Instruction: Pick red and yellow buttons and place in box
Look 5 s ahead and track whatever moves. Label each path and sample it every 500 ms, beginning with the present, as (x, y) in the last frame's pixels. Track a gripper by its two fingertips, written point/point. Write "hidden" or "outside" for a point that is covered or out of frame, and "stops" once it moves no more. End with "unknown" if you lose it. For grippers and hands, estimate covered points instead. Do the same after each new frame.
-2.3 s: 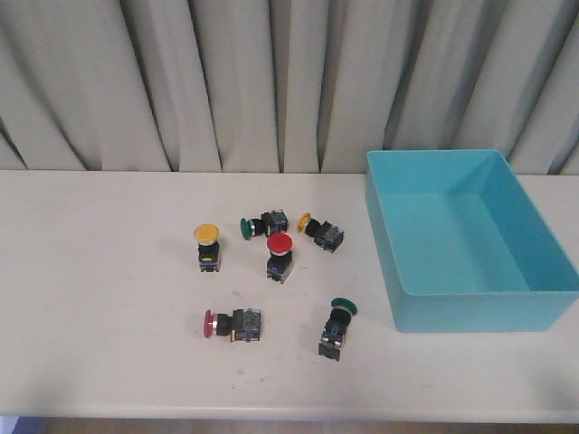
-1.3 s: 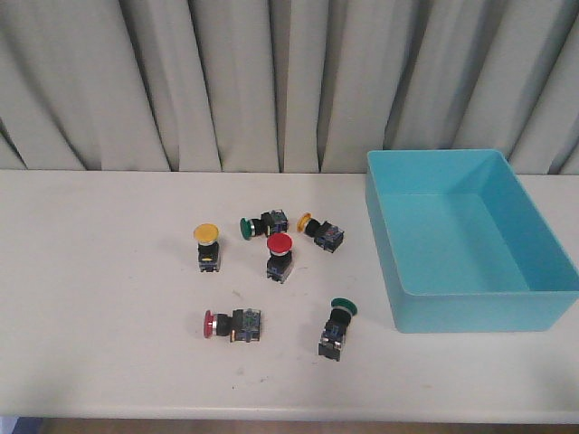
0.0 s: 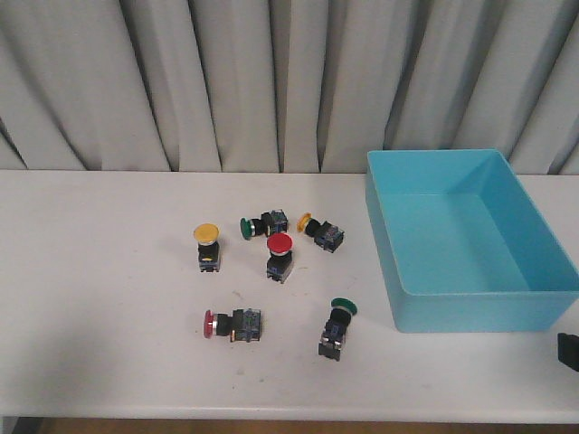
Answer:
red mushroom push button: (280, 258) (280, 258) (280, 258) (280, 258) (280, 258) (280, 258) (281, 259) (273, 226) (247, 198) (192, 257) (204, 280)
robot's left gripper: outside outside outside/(45, 330) (208, 249)/(242, 277) (265, 238)/(294, 260) (286, 240)/(314, 258) (284, 255)/(303, 266) (281, 253)/(298, 263) (252, 168)/(273, 181) (174, 262)/(195, 280) (213, 286)/(229, 309)
robot's right gripper: outside (569, 324)/outside stops

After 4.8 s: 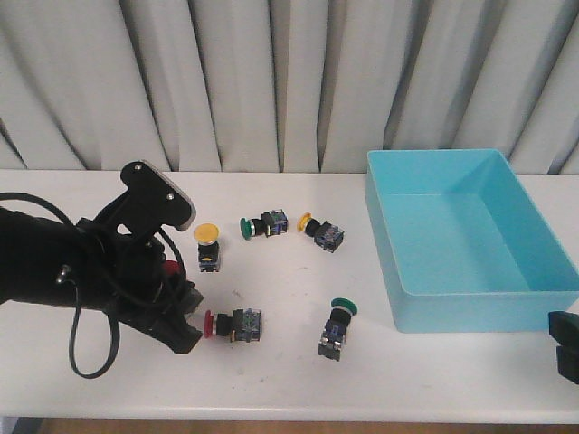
red mushroom push button: (179, 288) (239, 269) (266, 283) (266, 284) (266, 284) (266, 285) (266, 286) (266, 287) (287, 280) (389, 247) (491, 214)
robot's left gripper: (173, 281)/(193, 301) (247, 259)/(257, 283) (281, 270)/(280, 302) (281, 270)/(280, 303) (282, 274)/(280, 307) (282, 274)/(280, 307) (282, 274)/(280, 307) (282, 275)/(280, 308) (283, 262)/(280, 322) (279, 259)/(276, 318) (270, 236)/(274, 290)
robot's right gripper: (566, 326)/outside (561, 348)/outside (462, 380)/(491, 350) (397, 318)/(402, 269) (311, 331)/(307, 281) (279, 326)/(279, 280) (267, 330)/(267, 290) (267, 323)/(267, 296) (268, 322)/(268, 296) (325, 303)/(325, 277) (482, 252)/(500, 242)

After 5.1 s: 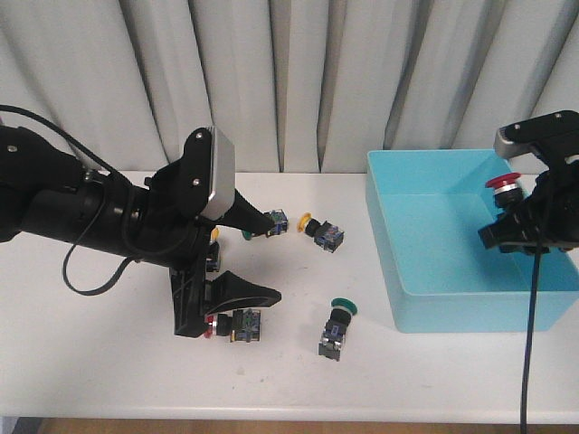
red mushroom push button: (511, 207) (498, 235) (477, 260) (471, 268) stops
robot's left gripper: (270, 236)/(274, 290) (272, 241)/(274, 296) (273, 245)/(274, 301) (273, 245)/(274, 301) (273, 245)/(274, 301) (273, 245)/(274, 301) (248, 231)/(262, 277) (174, 209)/(210, 230) (201, 221)/(232, 235) (199, 243)/(228, 253) (205, 242)/(223, 248)
robot's right gripper: (498, 244)/(520, 237) (484, 255)/(504, 253) (464, 278)/(482, 277) (460, 279)/(485, 277) (467, 214)/(496, 212) (475, 244)/(505, 237) (505, 296)/(535, 289) stops

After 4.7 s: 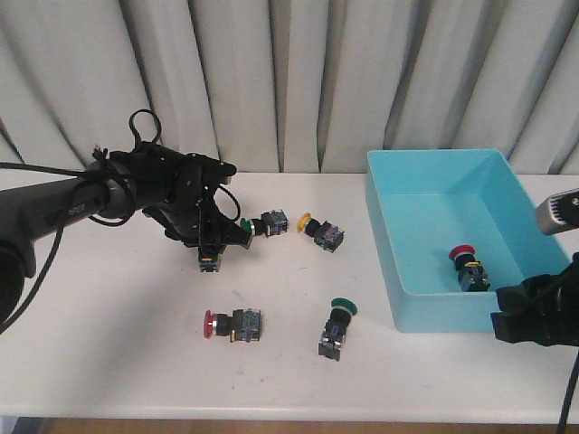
yellow mushroom push button: (208, 248) (208, 246) (194, 199) (247, 245) (265, 260) (283, 275) stops
robot's left gripper: (203, 242)/(225, 249) (204, 239)/(223, 246) (188, 190)/(208, 200) (240, 226)/(253, 245) (289, 253)/(290, 282) stops
robot's right gripper: (505, 300)/(535, 292) (505, 300)/(535, 293) (505, 301)/(535, 293) (505, 302)/(535, 294) (504, 306)/(534, 298) (427, 321)/(453, 290) (354, 305)/(356, 260) (302, 326)/(303, 278) (270, 319)/(271, 275) (277, 324)/(275, 290) (277, 319)/(276, 293)

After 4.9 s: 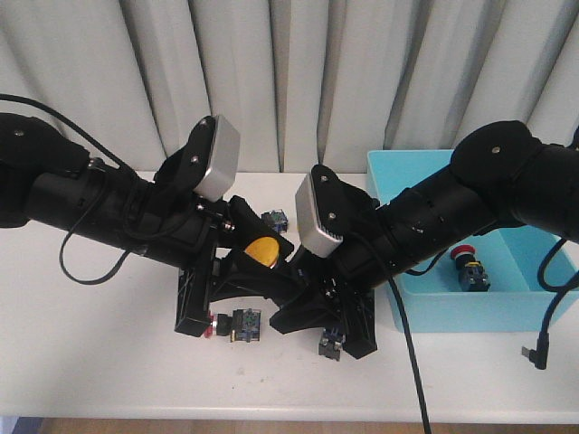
yellow mushroom push button: (283, 278) (282, 277) (310, 256) (480, 198) (451, 216) (433, 234) (426, 257) (425, 265) stops
robot's left gripper: (289, 256)/(290, 285) (290, 256)/(290, 291) (280, 239)/(282, 300) (256, 240)/(260, 288) (256, 240)/(260, 288) (256, 240)/(260, 287) (256, 240)/(260, 287) (256, 240)/(260, 287) (256, 240)/(260, 287) (253, 242)/(263, 284) (252, 234)/(256, 240)
robot's right gripper: (277, 319)/(276, 293) (277, 319)/(276, 293) (313, 296)/(313, 269) (469, 231)/(491, 222) (440, 243)/(459, 240) (420, 265)/(437, 264) (418, 266)/(437, 264) (422, 240)/(443, 238) (478, 181)/(500, 178) (543, 303)/(572, 300) (563, 319)/(576, 317)

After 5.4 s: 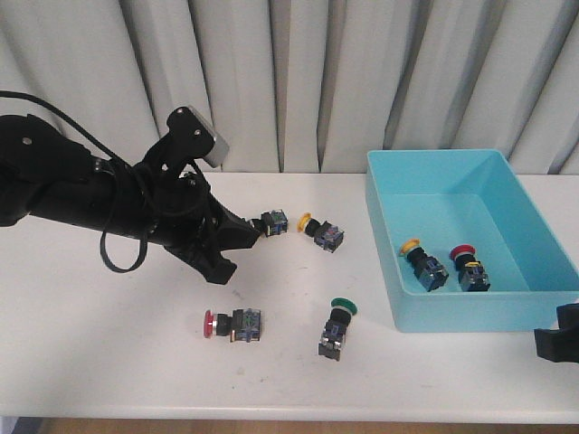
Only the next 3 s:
robot's left gripper: (254, 237)/(254, 237) (253, 234)/(253, 234) (63, 172)/(63, 172) outside outside stops

